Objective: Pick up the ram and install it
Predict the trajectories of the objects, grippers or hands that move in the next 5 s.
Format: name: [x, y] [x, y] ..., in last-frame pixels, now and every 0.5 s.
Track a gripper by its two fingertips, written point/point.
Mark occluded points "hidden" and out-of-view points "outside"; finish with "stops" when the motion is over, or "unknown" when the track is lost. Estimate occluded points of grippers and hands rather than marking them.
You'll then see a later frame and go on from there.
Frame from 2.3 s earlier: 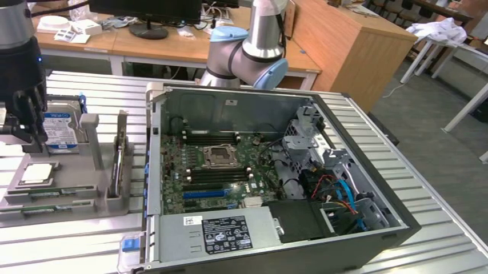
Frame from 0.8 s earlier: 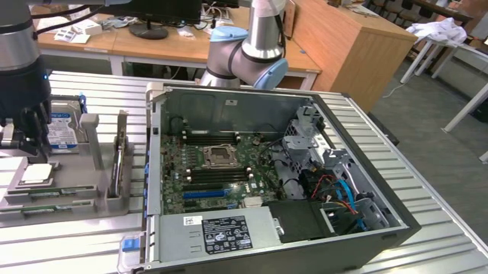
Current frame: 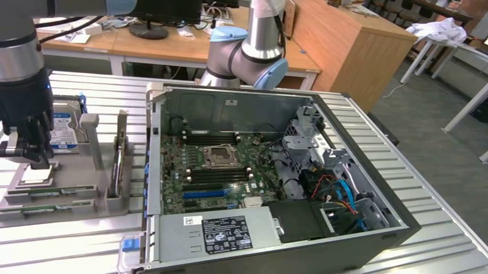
gripper: [46, 158]/[43, 167] [48, 161]/[44, 170] [49, 164]/[45, 173] [50, 167]/[46, 176] [51, 170]/[48, 179] [52, 172]/[48, 181] [52, 174]/[49, 183] [53, 176]/[50, 185] [54, 177]/[51, 186] stops

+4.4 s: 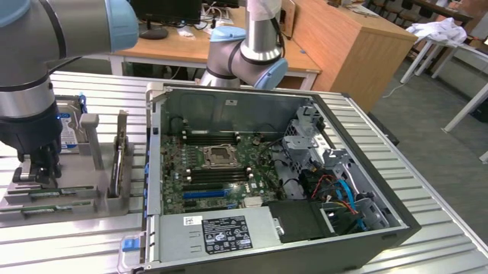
gripper: [54, 177]/[51, 186] [53, 180]/[50, 189] [51, 184]/[48, 193] [50, 187]/[46, 197] [49, 190]/[45, 200] [48, 190]/[45, 200] [49, 192]/[45, 201] [50, 194]/[47, 204] stops

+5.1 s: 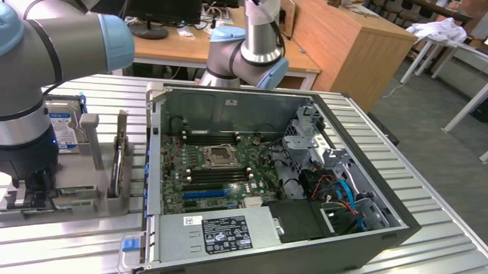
gripper: [51, 197]/[47, 207] [51, 199]/[48, 209] [51, 200]/[48, 210] [52, 200]/[48, 210] [55, 200]/[52, 210] [57, 200]/[54, 209] [60, 199]/[57, 209] stops

